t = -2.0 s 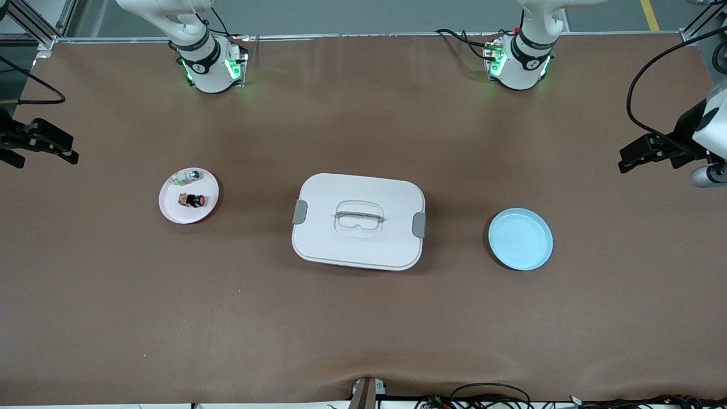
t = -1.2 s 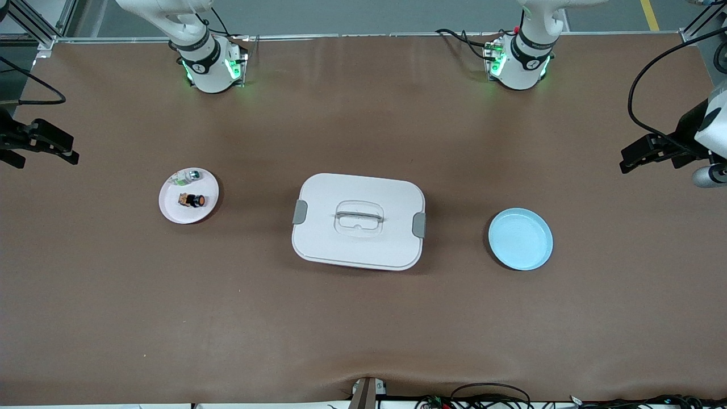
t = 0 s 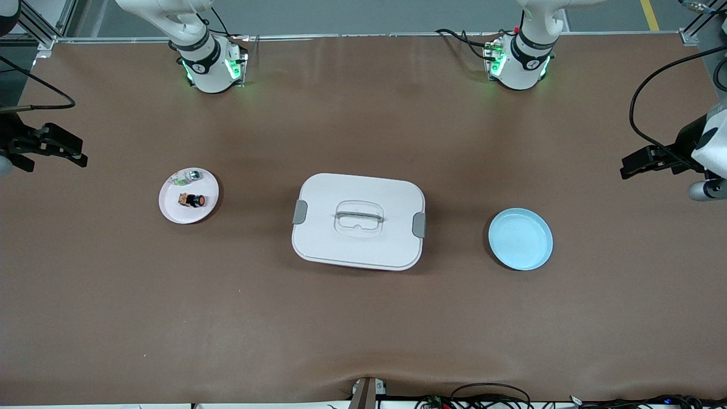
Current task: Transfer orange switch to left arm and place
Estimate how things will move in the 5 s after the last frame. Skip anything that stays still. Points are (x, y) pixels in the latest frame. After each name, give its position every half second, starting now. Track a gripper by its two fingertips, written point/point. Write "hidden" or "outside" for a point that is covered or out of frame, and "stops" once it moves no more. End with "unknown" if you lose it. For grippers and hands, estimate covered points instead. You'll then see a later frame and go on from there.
robot's left gripper: (624, 175)/(671, 171) (620, 174)/(666, 174) (624, 175)/(671, 175) (642, 176)/(689, 173) (627, 190)/(669, 188) (622, 200)/(661, 197) (611, 204)/(650, 203) (603, 205)/(642, 204) stops
robot's right gripper: (35, 167)/(84, 163) (40, 156)/(88, 152) (63, 167)/(105, 165) (97, 177)/(134, 175) (132, 180)/(164, 179) (145, 186)/(176, 185) (158, 196)/(187, 195) (166, 200)/(194, 200) (169, 203)/(197, 203) (174, 203)/(201, 202) (177, 203)/(204, 202)

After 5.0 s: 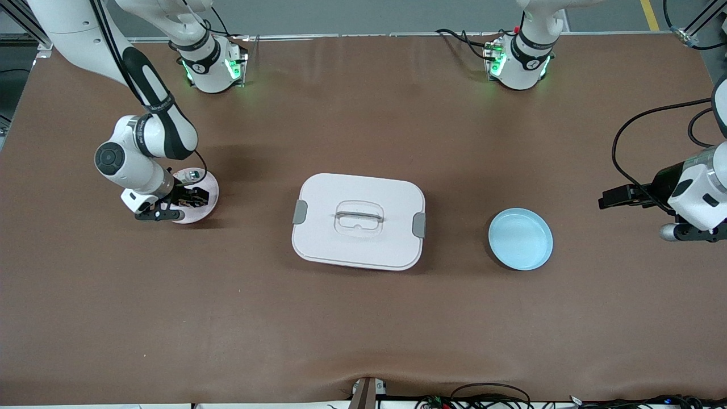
orange and black switch: (192, 200) (192, 200) (192, 200) (193, 197) (197, 189) (211, 179) (243, 163) (290, 147) (351, 145) (381, 147) (398, 151)
robot's left gripper: (601, 205)/(641, 204) (599, 205)/(638, 204) (597, 204)/(636, 204) (593, 204)/(632, 204) (591, 204)/(631, 204) (593, 204)/(633, 204) (595, 202)/(634, 202) (590, 198)/(630, 199) (549, 179)/(580, 180) (503, 132)/(538, 135) (444, 111)/(479, 117)
robot's right gripper: (177, 203)/(204, 202) (178, 202)/(205, 201) (182, 202)/(202, 202) (182, 201)/(203, 201) (182, 194)/(203, 192) (198, 177)/(219, 179) (212, 163)/(235, 168) (280, 135)/(302, 146) (347, 135)/(365, 153) (380, 141)/(395, 161) (413, 149)/(421, 174)

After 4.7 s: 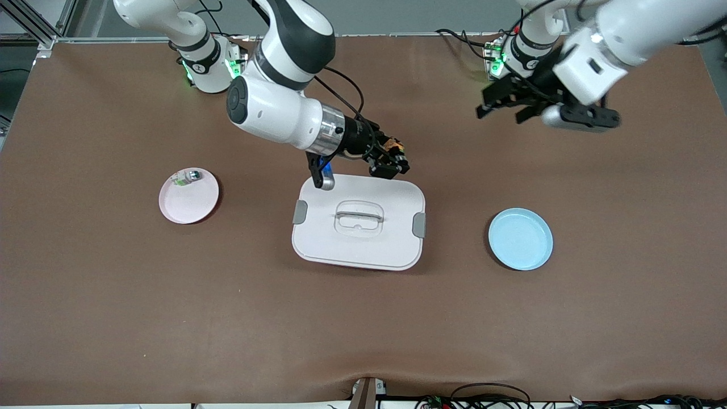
orange and black switch: (393, 149) (403, 153) (413, 157) (413, 157) (413, 157) (414, 157) (414, 158) (416, 161) (421, 170) (440, 183) (469, 193)
robot's left gripper: (478, 114)/(514, 119) (434, 120)/(467, 125) (424, 141)/(453, 145) (412, 148)/(437, 154) (414, 154)/(438, 162) (409, 161)/(431, 168) (405, 162)/(416, 166) (405, 163)/(417, 167) (412, 167)/(423, 171) (425, 173)/(436, 176) (460, 183)/(473, 186)
robot's right gripper: (396, 146)/(407, 169) (417, 153)/(425, 178) (417, 154)/(425, 178) (417, 154)/(425, 178) (417, 154)/(425, 179) (417, 154)/(425, 179) (417, 155)/(425, 179) (418, 155)/(426, 180) (414, 152)/(424, 185) (390, 146)/(407, 176) (332, 142)/(356, 162)

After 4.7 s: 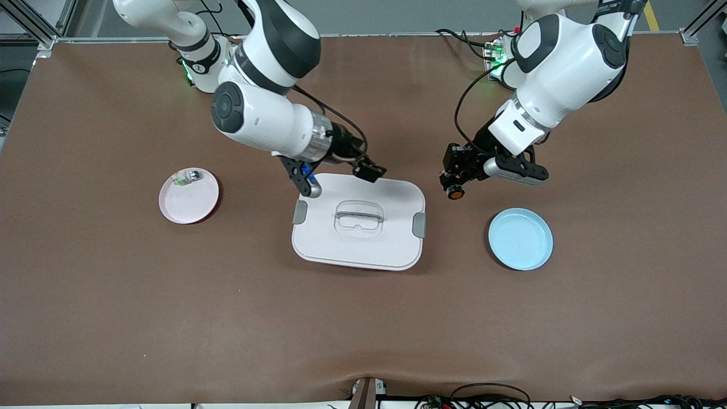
orange and black switch: (454, 190) (483, 197) (512, 204) hidden hidden hidden hidden hidden hidden (523, 240) (523, 240)
robot's left gripper: (441, 181)/(453, 184) (479, 184)/(493, 187) (513, 191)/(525, 198) (531, 204)/(541, 213) (544, 219)/(550, 230) (536, 222)/(541, 233) (527, 228)/(531, 239) (526, 232)/(529, 243) (523, 235)/(526, 246) (520, 233)/(522, 244) (524, 230)/(534, 257)
robot's right gripper: (364, 145)/(385, 172) (296, 141)/(324, 157) (243, 149)/(275, 157) (188, 160)/(222, 161) (154, 165)/(189, 162) (110, 157)/(148, 154) (50, 148)/(94, 147) (49, 155)/(92, 155) (54, 159)/(97, 159) (44, 162)/(87, 163) (46, 173)/(88, 174)

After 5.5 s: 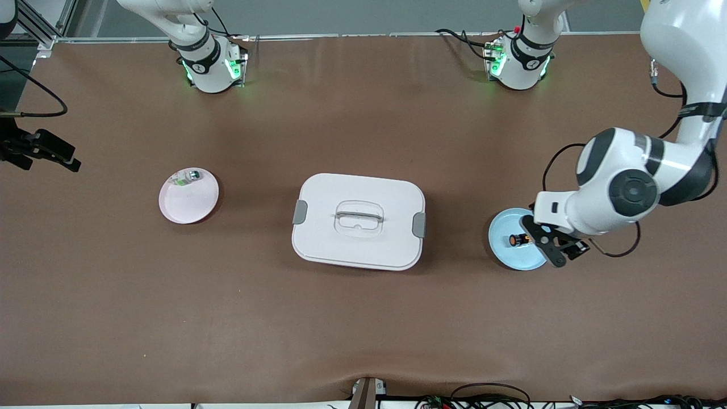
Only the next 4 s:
robot's left gripper: (535, 219)/(558, 248) (552, 223)/(585, 246) (550, 217)/(591, 222) (568, 205)/(612, 204) (603, 197)/(647, 192) (622, 181)/(669, 174) (630, 162)/(678, 152) (637, 147)/(684, 138) (639, 137)/(686, 131)
robot's right gripper: (31, 166)/(76, 168) (12, 151)/(59, 154) (16, 151)/(63, 154) (16, 151)/(63, 154) (18, 151)/(65, 154) (20, 152)/(67, 154) stops

